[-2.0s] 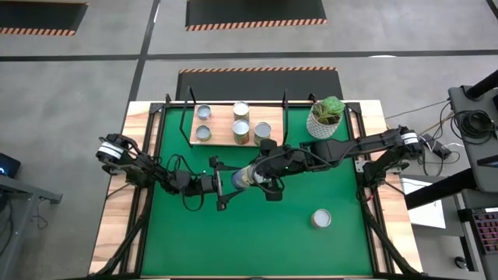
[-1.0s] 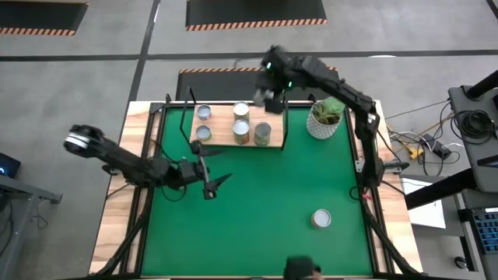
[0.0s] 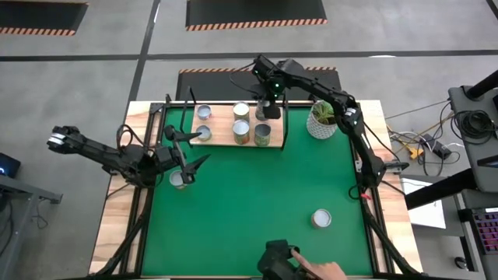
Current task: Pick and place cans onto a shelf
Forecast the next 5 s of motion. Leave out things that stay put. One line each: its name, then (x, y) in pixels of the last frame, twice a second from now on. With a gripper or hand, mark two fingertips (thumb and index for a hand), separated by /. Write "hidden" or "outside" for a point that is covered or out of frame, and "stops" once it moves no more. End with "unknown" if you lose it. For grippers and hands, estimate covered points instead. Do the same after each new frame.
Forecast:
hand on the right: (306, 271)/(293, 251) (304, 274)/(292, 254) (299, 273)/(291, 254) (295, 278)/(295, 264) outside outside outside outside outside (293, 278)/(298, 272) outside
robot's right gripper: (259, 109)/(258, 96) (258, 111)/(257, 98) (256, 113)/(255, 98) (256, 109)/(256, 96) (255, 126)/(255, 125) (256, 130)/(256, 130) (254, 125)/(254, 125) (238, 121)/(238, 121) (247, 106)/(247, 106) (257, 102)/(257, 102) (255, 109)/(255, 109)

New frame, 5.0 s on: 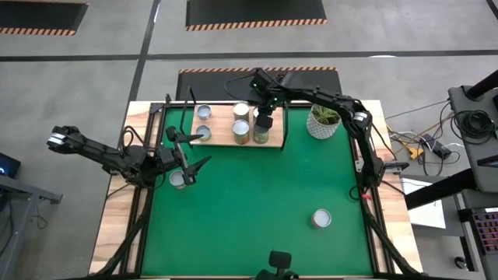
robot's right gripper: (255, 109)/(255, 109) (254, 108)/(254, 108) (243, 99)/(243, 99) (236, 101)/(236, 101) (237, 107)/(237, 107) (236, 106)/(236, 106) (244, 127)/(244, 127) (271, 197)/(271, 197) (314, 212)/(314, 212) (316, 224)/(324, 218) (315, 239)/(326, 225)

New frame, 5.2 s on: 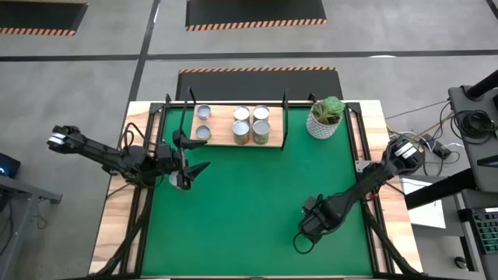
robot's left gripper: (207, 143)/(210, 162) (207, 143)/(210, 162) (207, 143)/(210, 162) (208, 143)/(210, 162) (211, 147)/(213, 165) (227, 181)/(230, 199) (238, 186)/(239, 202) (241, 183)/(241, 199) (242, 184)/(242, 199) (244, 182)/(244, 199) (243, 177)/(244, 193)
robot's right gripper: (314, 240)/(325, 225) (309, 233)/(316, 223) (257, 210)/(261, 197) (236, 204)/(238, 188) (248, 198)/(249, 180) (259, 192)/(258, 172) (281, 180)/(280, 160) (288, 179)/(286, 158) stops

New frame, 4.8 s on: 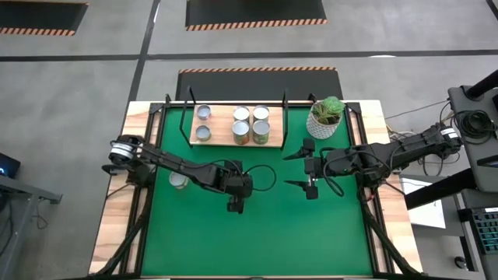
robot's left gripper: (244, 179)/(245, 195) (244, 177)/(244, 192) (245, 175)/(246, 191) (245, 175)/(245, 192) (242, 173)/(243, 193) (242, 175)/(243, 192) (234, 172)/(233, 187) (222, 133)/(224, 148) (220, 126)/(221, 141) stops

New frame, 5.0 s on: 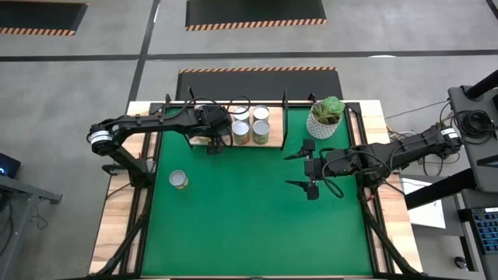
robot's left gripper: (221, 124)/(221, 139) (220, 123)/(221, 139) (219, 124)/(219, 141) (215, 136)/(216, 152) (222, 143)/(222, 144) (219, 141)/(219, 141) (218, 143)/(218, 143) (221, 143)/(221, 143) (216, 136)/(216, 136) (207, 159)/(207, 159) (180, 181)/(180, 181)
robot's right gripper: (288, 180)/(286, 159) (288, 180)/(286, 159) (288, 180)/(286, 159) (288, 178)/(286, 158) (286, 174)/(285, 154) (254, 132)/(256, 114) (226, 116)/(226, 105) (225, 112)/(225, 112) (242, 116)/(242, 115) (256, 124)/(256, 123) (252, 130)/(252, 130)

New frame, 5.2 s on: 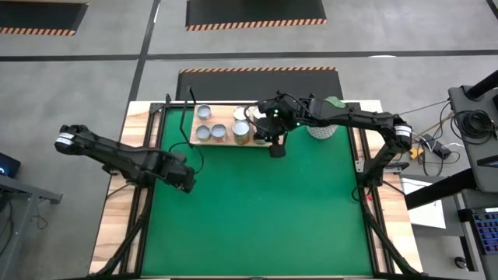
short can with yellow label: hidden hidden hidden hidden (204, 164) (211, 128) hidden hidden hidden hidden hidden
robot's left gripper: (179, 179)/(180, 180) (168, 173)/(184, 180) (170, 173)/(187, 181) (175, 175)/(187, 180) (191, 165)/(202, 172) (206, 118)/(215, 131) (213, 103)/(220, 114) (218, 102)/(225, 113) stops
robot's right gripper: (252, 135)/(252, 134) (252, 139)/(252, 139) (252, 139)/(252, 139) (253, 141)/(253, 140) (255, 144)/(255, 144) (260, 147)/(260, 146) (269, 158)/(269, 157) (276, 160)/(276, 159) stops

